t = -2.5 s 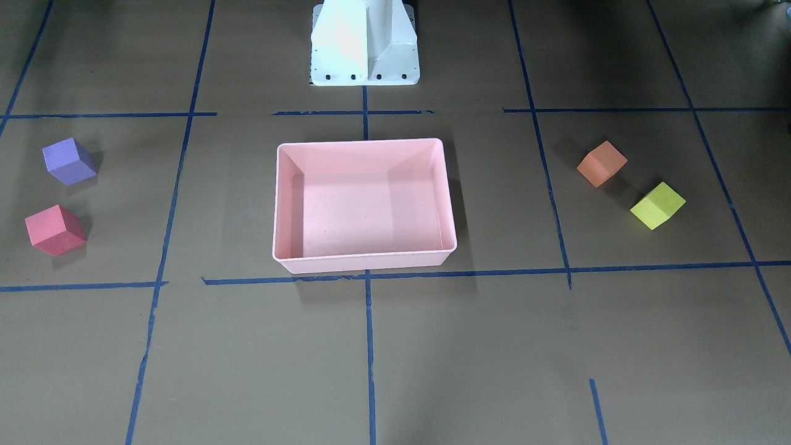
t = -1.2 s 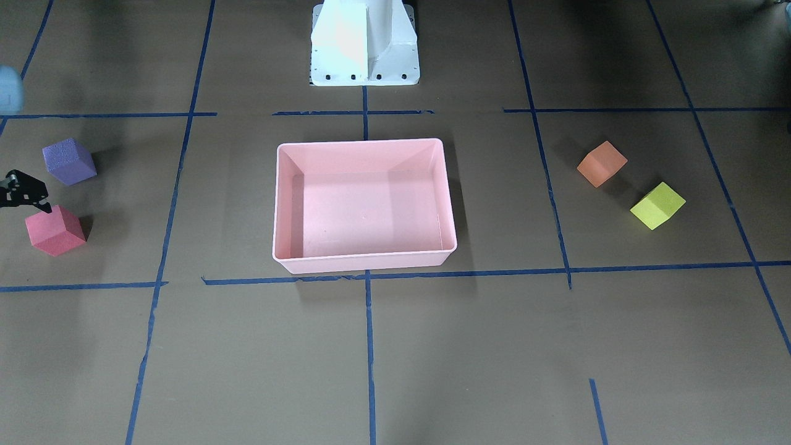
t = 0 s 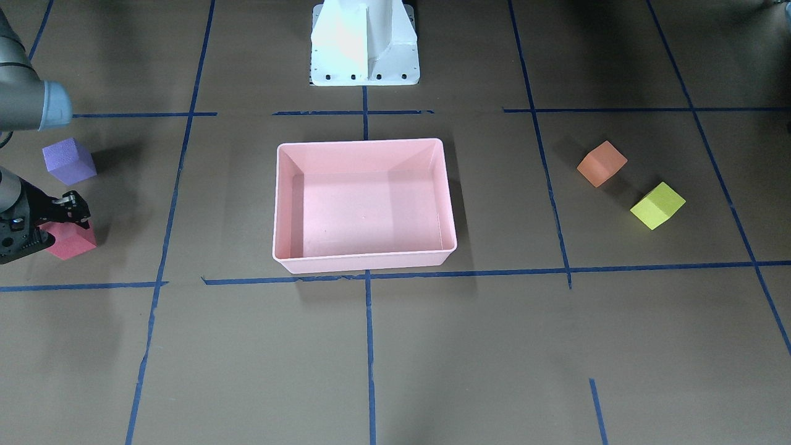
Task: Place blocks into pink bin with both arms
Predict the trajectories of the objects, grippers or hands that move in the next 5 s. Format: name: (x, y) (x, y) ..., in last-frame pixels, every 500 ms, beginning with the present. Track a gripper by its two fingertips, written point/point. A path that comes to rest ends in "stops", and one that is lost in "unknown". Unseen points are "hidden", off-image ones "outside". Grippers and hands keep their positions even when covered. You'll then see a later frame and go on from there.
red block: (67, 235) (175, 221) (284, 207) (365, 196) (374, 192) (383, 189) stops
yellow block: (658, 205) (658, 205) (658, 205) (658, 205) (658, 205) (658, 205) (655, 206) (650, 207) (645, 209) (614, 216) (575, 223)
robot's left gripper: outside outside outside outside/(772, 153) (759, 198)/(712, 175) (713, 215)/(673, 188) (698, 217)/(661, 190) (679, 214)/(644, 188) (661, 216)/(636, 197) (632, 227)/(609, 213) (580, 220)/(555, 211)
robot's right gripper: (86, 225)/(55, 237) (183, 226)/(149, 232) (318, 191)/(286, 191) (388, 174)/(341, 169) (362, 168)/(313, 167) (319, 165)/(268, 170) (310, 166)/(259, 171) (305, 165)/(254, 170) (285, 165)/(233, 173) (206, 168)/(151, 183) (92, 148)/(35, 168)

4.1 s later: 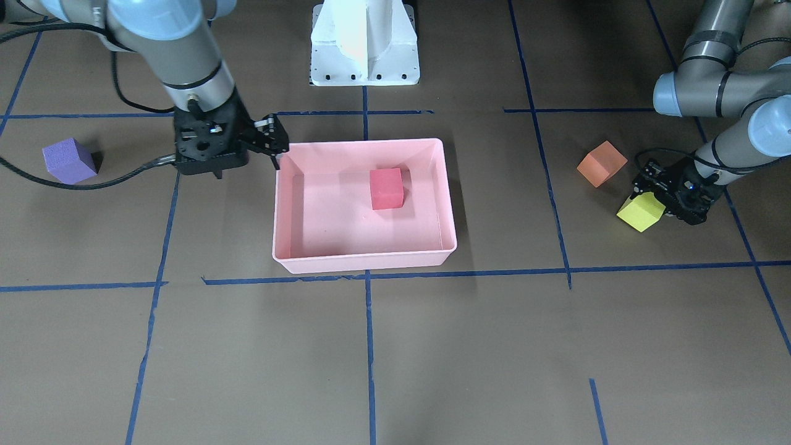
yellow block: (644, 209) (608, 217) (566, 223) (509, 227) (452, 230) (409, 232) stops
purple block: (69, 161) (69, 161) (69, 161) (69, 161) (69, 161) (72, 160) (85, 159) (98, 158) (155, 153) (253, 146) (306, 170)
robot's left gripper: (655, 216)/(634, 200) (627, 229)/(603, 215) (566, 215)/(540, 206) (451, 171)/(417, 167) (442, 162)/(393, 157) (442, 161)/(392, 156) (442, 161)/(392, 156) (456, 161)/(407, 153) (521, 162)/(475, 143) (599, 164)/(557, 141) (628, 164)/(590, 139)
robot's right gripper: (276, 165)/(224, 174) (188, 167)/(133, 183) (78, 144)/(21, 165) (40, 128)/outside (49, 133)/(0, 152) (79, 151)/(35, 167) (89, 152)/(48, 168) (100, 153)/(73, 162) (167, 152)/(136, 156) (276, 141)/(243, 139) (325, 141)/(278, 136)

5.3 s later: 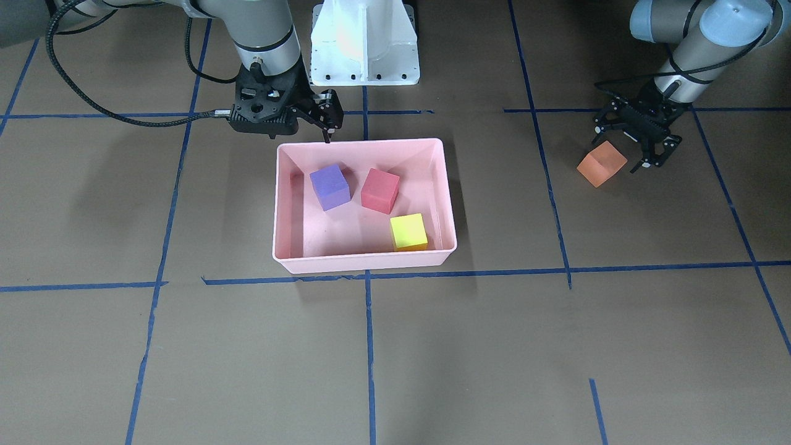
orange block: (602, 163) (602, 163) (602, 163) (598, 163) (589, 161) (556, 177) (517, 190) (462, 183) (418, 178) stops
robot's left gripper: (631, 173)/(594, 147) (632, 179)/(597, 154) (622, 174)/(590, 148) (609, 178)/(581, 153) (596, 174)/(577, 157) (583, 194)/(561, 178) (526, 200)/(496, 188) (452, 180)/(412, 171) (462, 177)/(414, 167) (571, 204)/(522, 186) (767, 197)/(712, 180)
robot's right gripper: (326, 138)/(276, 135) (318, 138)/(268, 134) (313, 139)/(264, 135) (311, 139)/(261, 135) (299, 137)/(248, 139) (243, 153)/(188, 164) (120, 165)/(61, 185) (20, 156)/outside outside outside outside

